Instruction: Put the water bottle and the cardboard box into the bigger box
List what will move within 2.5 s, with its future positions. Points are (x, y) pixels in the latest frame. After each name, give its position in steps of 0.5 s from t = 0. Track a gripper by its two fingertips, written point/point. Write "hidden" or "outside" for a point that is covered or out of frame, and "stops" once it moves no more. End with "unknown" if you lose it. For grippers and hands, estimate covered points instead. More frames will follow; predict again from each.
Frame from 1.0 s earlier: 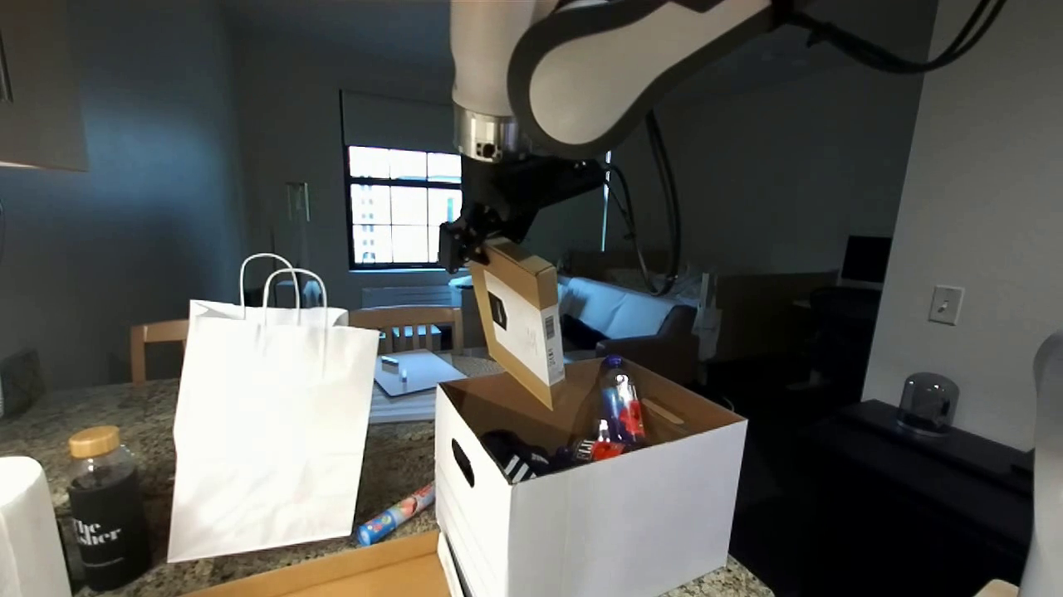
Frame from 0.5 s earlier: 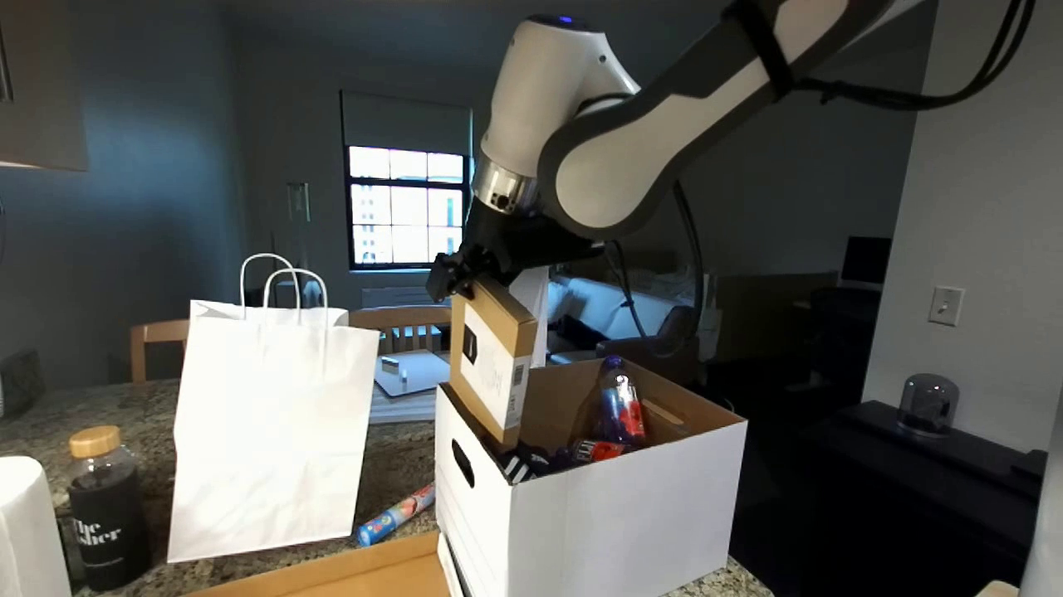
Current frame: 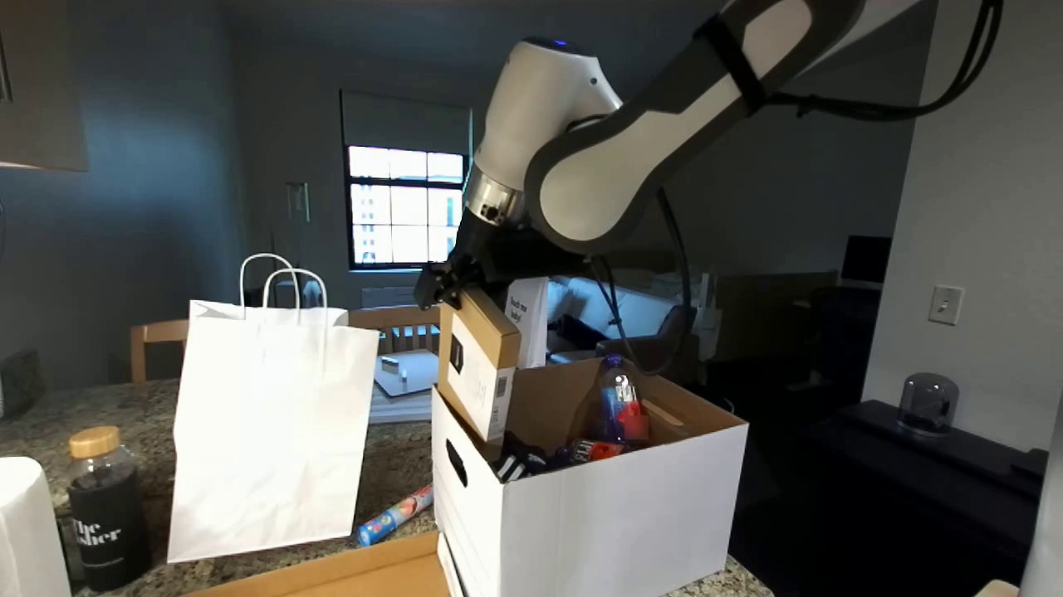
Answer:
small brown cardboard box with white label: (478, 371) (481, 370) (493, 389) (505, 409) (515, 426) (515, 426)
gripper: (464, 318)/(450, 320) (471, 317)/(457, 318) (497, 331)/(483, 334) (501, 345)/(481, 349) (513, 346)/(464, 353) (520, 344)/(460, 353)

